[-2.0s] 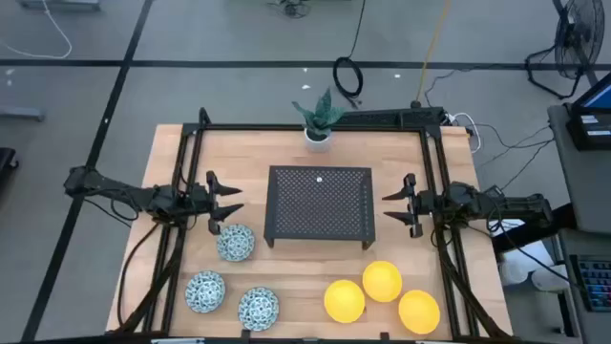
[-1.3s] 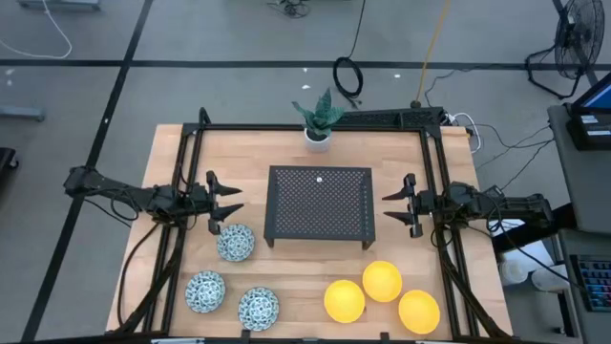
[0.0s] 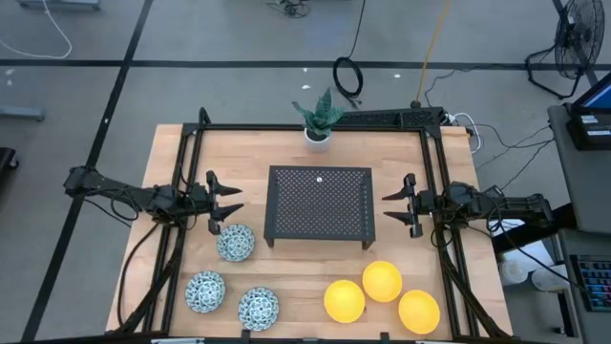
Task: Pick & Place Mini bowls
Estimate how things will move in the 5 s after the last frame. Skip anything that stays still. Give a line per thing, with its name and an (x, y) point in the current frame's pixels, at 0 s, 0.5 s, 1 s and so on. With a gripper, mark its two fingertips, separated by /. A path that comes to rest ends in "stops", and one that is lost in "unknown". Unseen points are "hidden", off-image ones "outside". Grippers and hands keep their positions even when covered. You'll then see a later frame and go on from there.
robot's right gripper: (381, 215)/(380, 204) (381, 215)/(380, 204) (381, 215)/(380, 204) (381, 215)/(380, 204) (381, 215)/(380, 204) (381, 215)/(380, 204) (381, 215)/(380, 204) (383, 213)/(382, 201) (407, 202)/(400, 193) (386, 215)/(380, 205) (405, 287)/(410, 277)

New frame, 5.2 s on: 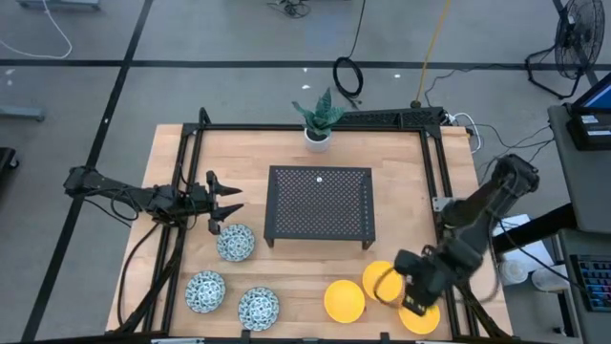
yellow mini bowl: (419, 312) (419, 312) (419, 312) (419, 312) (419, 312) (418, 311) (417, 310) (415, 309) (411, 320) (392, 312) (363, 284)
robot's right gripper: (411, 296)/(415, 285) (416, 289)/(421, 278) (414, 298)/(417, 287) (417, 297)/(422, 288) (413, 296)/(417, 286) (414, 293)/(418, 284) (415, 291)/(417, 285) (420, 294)/(420, 294) (412, 306)/(412, 306) (390, 291)/(390, 291) (360, 260)/(360, 260)

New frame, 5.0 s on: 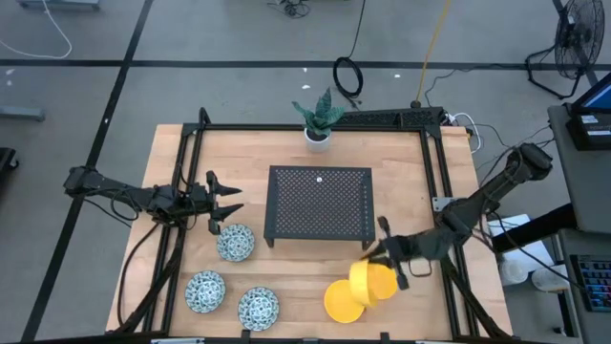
yellow mini bowl: (363, 284) (331, 226) (335, 191) (340, 170) (347, 192) (352, 204) stops
robot's right gripper: (360, 260)/(360, 260) (337, 203)/(337, 203) (334, 151)/(334, 151) (351, 158)/(351, 158) (359, 189)/(359, 189) (360, 191)/(362, 188) (365, 182)/(368, 175) (374, 203)/(374, 194) (392, 261)/(384, 253) (422, 303)/(410, 296) (391, 306)/(385, 290)

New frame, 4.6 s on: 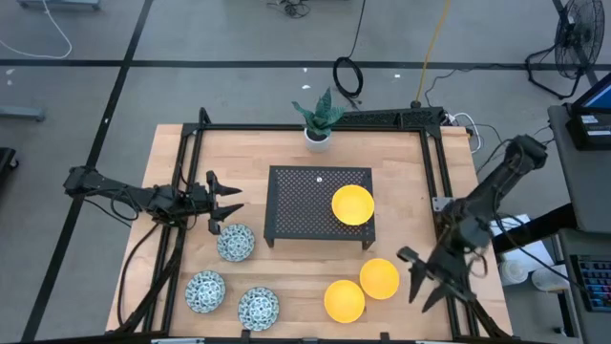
robot's right gripper: (423, 312)/(411, 303) (388, 301)/(383, 284) (389, 289)/(387, 274) (389, 276)/(388, 264) (387, 275)/(387, 262) (388, 275)/(387, 263) (387, 275)/(387, 262) (388, 272)/(388, 260) (385, 270)/(385, 258) stops

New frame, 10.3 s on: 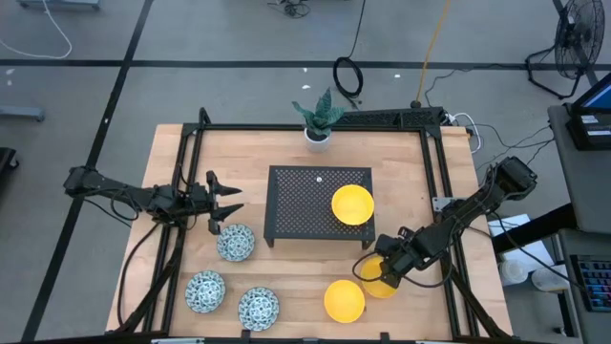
yellow mini bowl: (380, 277) (380, 277) (380, 277) (381, 276) (381, 275) (382, 276) (384, 277) (387, 276) (390, 273) stops

